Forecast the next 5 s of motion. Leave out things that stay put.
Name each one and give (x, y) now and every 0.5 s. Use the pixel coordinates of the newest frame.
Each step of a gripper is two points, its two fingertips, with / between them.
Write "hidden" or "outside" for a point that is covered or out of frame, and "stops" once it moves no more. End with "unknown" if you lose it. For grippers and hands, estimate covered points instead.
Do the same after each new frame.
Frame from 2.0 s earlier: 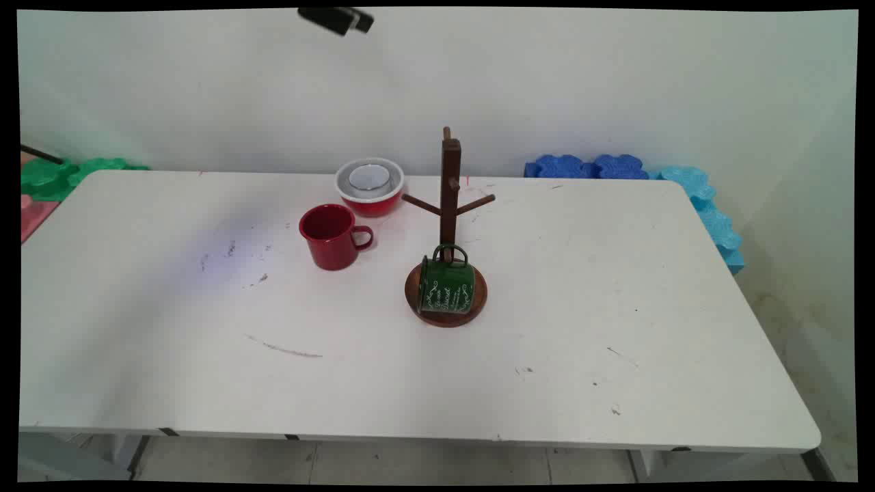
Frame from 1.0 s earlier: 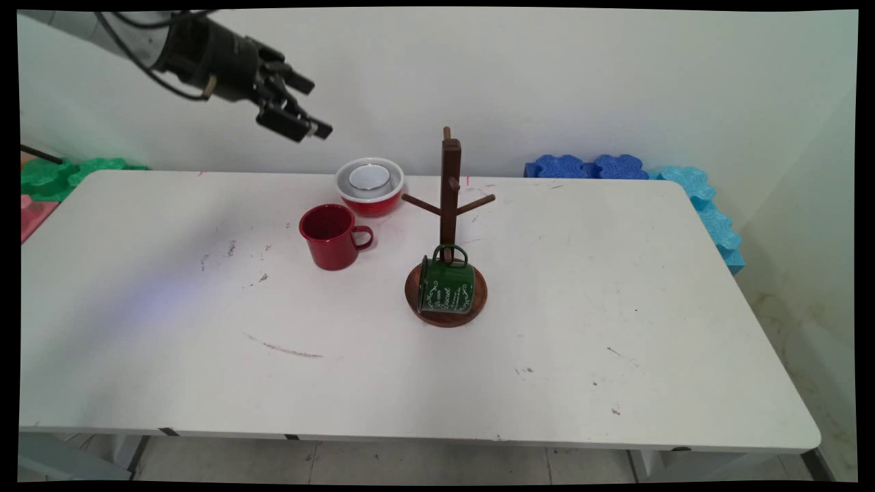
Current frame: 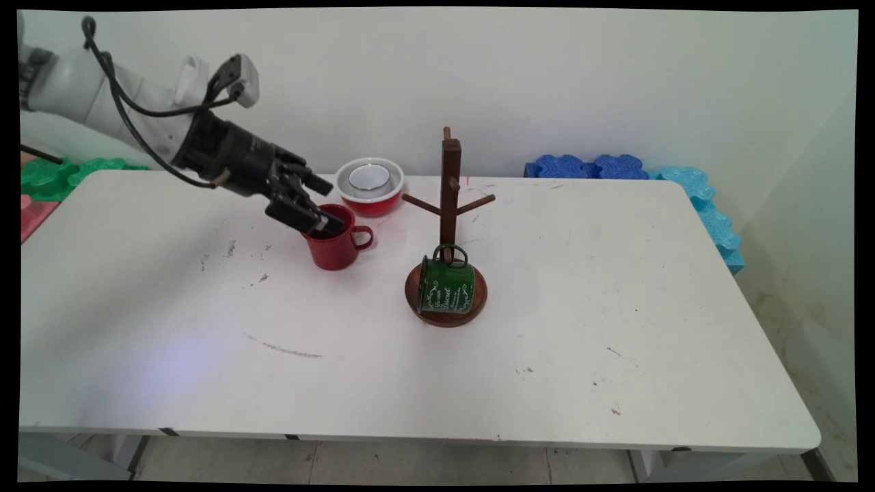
black robot gripper: (342, 228)/(330, 190) (353, 252)/(340, 221) (369, 270)/(355, 244) (391, 279)/(374, 256) (411, 284)/(393, 264) (424, 285)/(405, 268) (432, 287)/(413, 270) (437, 288)/(420, 274) (438, 285)/(427, 275) (439, 282)/(434, 276) (440, 282)/(436, 276)

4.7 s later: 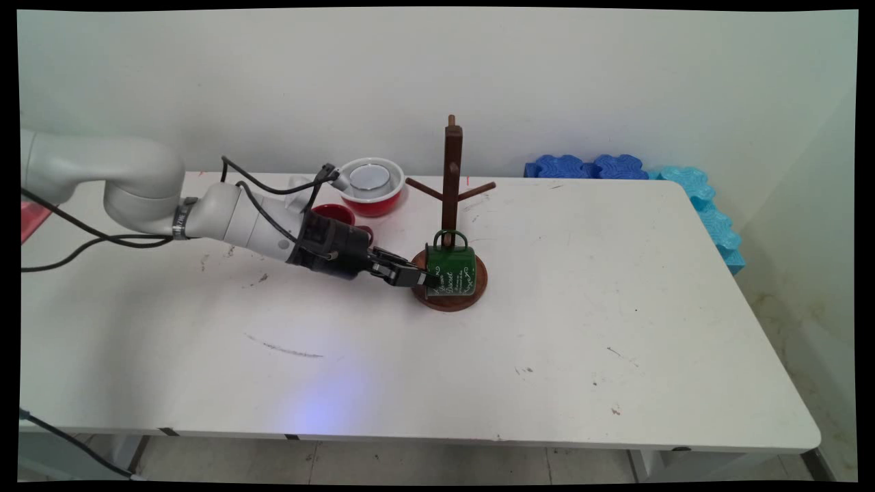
green mug with white pattern: (450, 268) (452, 268) (455, 268) (457, 268) (456, 269) (452, 270) (441, 271) (422, 274) (402, 271) (386, 265) (371, 263)
black robot gripper: (439, 282)/(435, 276) (440, 282)/(436, 277) (442, 283)/(438, 277) (443, 283)/(439, 278) (441, 285)/(438, 280) (435, 287)/(432, 281) (422, 288)/(420, 282) (401, 291)/(401, 284) (380, 288)/(380, 282) (361, 280)/(363, 273) (344, 276)/(346, 271)

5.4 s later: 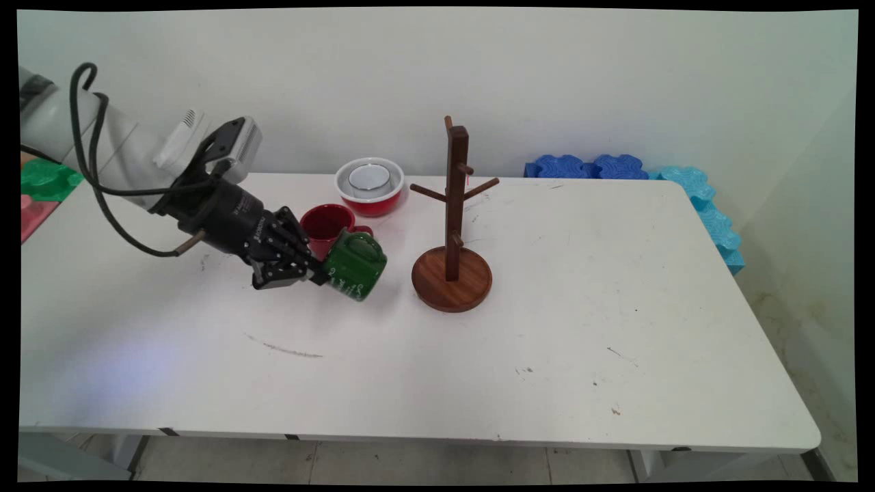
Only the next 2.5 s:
green mug with white pattern: (354, 265) (335, 263) (315, 264) (297, 266) (288, 269) (285, 272)
black robot gripper: (325, 277)/(330, 272) (306, 275)/(311, 270) (288, 276)/(294, 271) (270, 279)/(277, 273) (262, 282)/(269, 276) (260, 284)/(267, 279)

